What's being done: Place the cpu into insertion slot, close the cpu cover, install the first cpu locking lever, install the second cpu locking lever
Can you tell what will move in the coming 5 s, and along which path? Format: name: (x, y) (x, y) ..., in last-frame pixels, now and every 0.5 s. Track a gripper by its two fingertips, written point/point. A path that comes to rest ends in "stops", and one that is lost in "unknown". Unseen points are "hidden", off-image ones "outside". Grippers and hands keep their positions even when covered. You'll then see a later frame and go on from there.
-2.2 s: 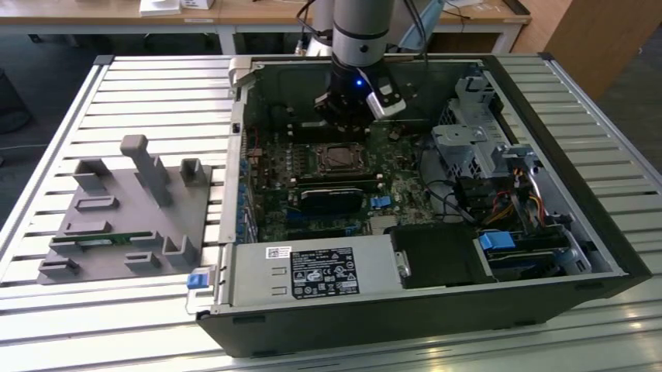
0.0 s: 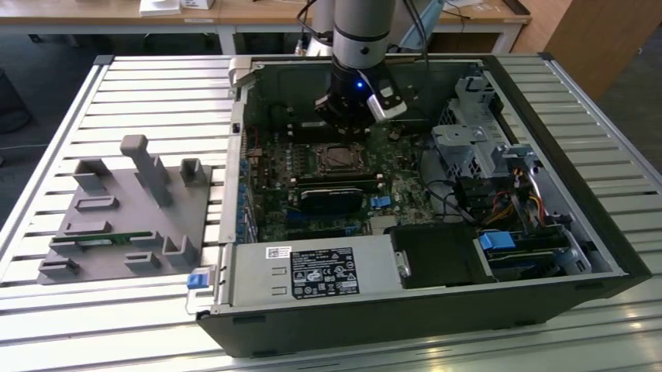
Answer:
gripper: (348, 148)/(347, 148) (348, 149)/(347, 149) (348, 149)/(348, 149) (348, 151)/(348, 151) (349, 152)/(348, 152) (349, 154)/(349, 154) (349, 151)/(349, 151) (350, 146)/(350, 146) (351, 150)/(350, 150) (352, 158)/(352, 158) (353, 162)/(352, 162)

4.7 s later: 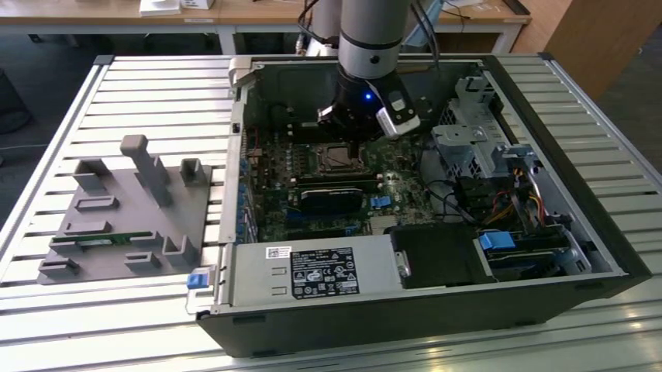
gripper: (353, 161)/(353, 161) (353, 162)/(352, 162) (354, 168)/(354, 168) (352, 171)/(352, 171) (345, 172)/(344, 172) (337, 173)/(337, 173) (335, 176)/(335, 176) (332, 176)/(332, 176) (328, 175)/(328, 175) stops

